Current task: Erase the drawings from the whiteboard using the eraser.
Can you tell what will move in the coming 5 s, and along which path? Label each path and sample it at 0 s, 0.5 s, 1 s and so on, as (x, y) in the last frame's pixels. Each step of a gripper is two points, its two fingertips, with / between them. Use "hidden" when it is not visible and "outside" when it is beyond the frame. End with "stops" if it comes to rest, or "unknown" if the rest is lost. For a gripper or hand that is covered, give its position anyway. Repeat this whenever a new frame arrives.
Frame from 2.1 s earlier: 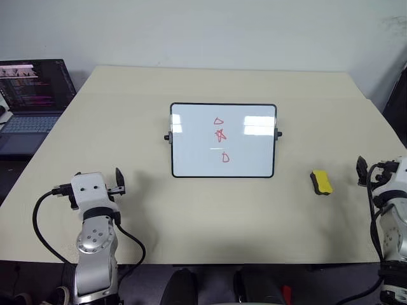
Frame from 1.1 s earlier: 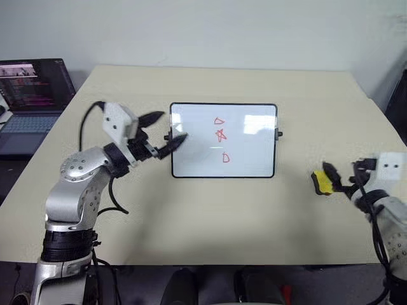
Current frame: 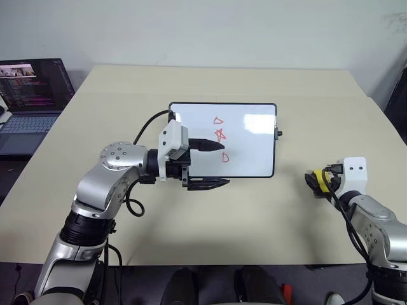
yellow and black eraser: (321, 182) (321, 182) (325, 179) (297, 161) (250, 133) (218, 121) (220, 120) (220, 123) (218, 126) (220, 122) (222, 123)
left gripper: (225, 147)/(230, 181) (224, 146)/(230, 180) (213, 152)/(222, 182) (194, 149)/(207, 174) (174, 138)/(191, 159) (163, 133)/(184, 152) (167, 134)/(187, 154) (170, 136)/(190, 156) (172, 137)/(192, 157) stops
right gripper: (305, 174)/(337, 172) (308, 174)/(332, 172) (315, 171)/(331, 169) (287, 155)/(302, 151) (240, 130)/(253, 124) (208, 120)/(220, 113) (210, 121)/(221, 113) (211, 124)/(221, 115) (208, 128)/(219, 118) (211, 123)/(221, 114) (212, 125)/(223, 115)

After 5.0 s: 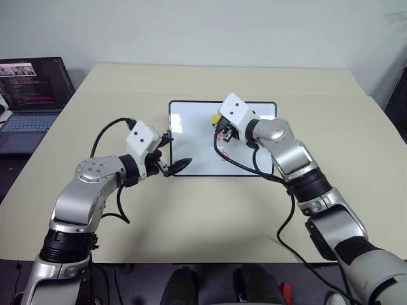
yellow and black eraser: (222, 123) (229, 119) (225, 126) (221, 129) (219, 129) (222, 121) (237, 125) (263, 158) (248, 154) (225, 133) (224, 132)
left gripper: (174, 139)/(193, 159) (176, 139)/(194, 159) (177, 140)/(195, 159) (178, 140)/(196, 159) (179, 140)/(197, 159) (178, 140)/(196, 160) (171, 144)/(189, 163) (159, 149)/(178, 166) (160, 147)/(180, 165) (165, 146)/(183, 166) (168, 148)/(186, 168)
right gripper: (212, 125)/(223, 115) (220, 120)/(230, 110) (214, 128)/(225, 118) (211, 131)/(222, 121) (209, 131)/(220, 121) (213, 122)/(224, 113) (225, 124)/(238, 115) (248, 157)/(261, 148) (235, 153)/(247, 144) (212, 134)/(224, 124) (214, 134)/(224, 123)

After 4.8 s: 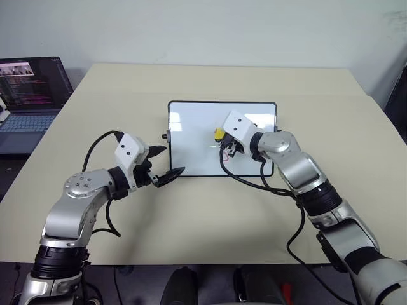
yellow and black eraser: (226, 137) (223, 125) (224, 122) (226, 123) (228, 125) (228, 128) (227, 133) (230, 138) (228, 138) (229, 127) (263, 168)
left gripper: (167, 147)/(185, 167) (169, 150)/(187, 170) (169, 151)/(188, 171) (170, 151)/(188, 171) (170, 151)/(188, 172) (170, 151)/(188, 172) (172, 152)/(189, 173) (172, 152)/(189, 172) (172, 152)/(189, 172) (170, 151)/(188, 172) (162, 161)/(179, 182)
right gripper: (215, 140)/(226, 129) (213, 127)/(223, 117) (214, 124)/(224, 113) (217, 125)/(225, 115) (219, 127)/(227, 116) (219, 131)/(226, 119) (218, 137)/(225, 125) (221, 142)/(226, 130) (219, 143)/(225, 130) (217, 128)/(228, 118) (248, 169)/(259, 159)

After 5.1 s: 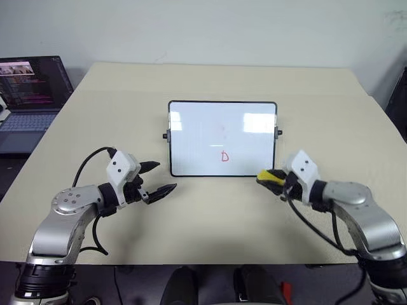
yellow and black eraser: (271, 179) (249, 166) (232, 155) (228, 161) (227, 153) (230, 141) (234, 147) (233, 155) (232, 153) (250, 158) (299, 176)
left gripper: (160, 163)/(177, 184) (167, 165)/(181, 187) (171, 166)/(185, 189) (172, 166)/(186, 190) (173, 167)/(187, 191) (174, 168)/(187, 192) (176, 170)/(188, 194) (176, 170)/(189, 195) (178, 169)/(190, 194) (184, 162)/(197, 188) (212, 161)/(219, 191)
right gripper: (256, 180)/(267, 170) (235, 166)/(245, 156) (221, 157)/(229, 145) (218, 164)/(225, 152) (218, 157)/(224, 145) (220, 144)/(228, 132) (225, 151)/(232, 139) (223, 159)/(230, 147) (222, 156)/(230, 144) (238, 158)/(249, 148) (289, 173)/(303, 168)

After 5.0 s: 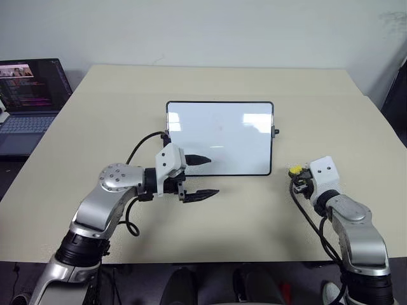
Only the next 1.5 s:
left gripper: (212, 161)/(219, 191) (224, 164)/(230, 194) (222, 164)/(229, 194) (171, 161)/(192, 177)
right gripper: (289, 173)/(303, 168) (297, 168)/(312, 165) (292, 166)/(315, 163) (281, 164)/(308, 159)

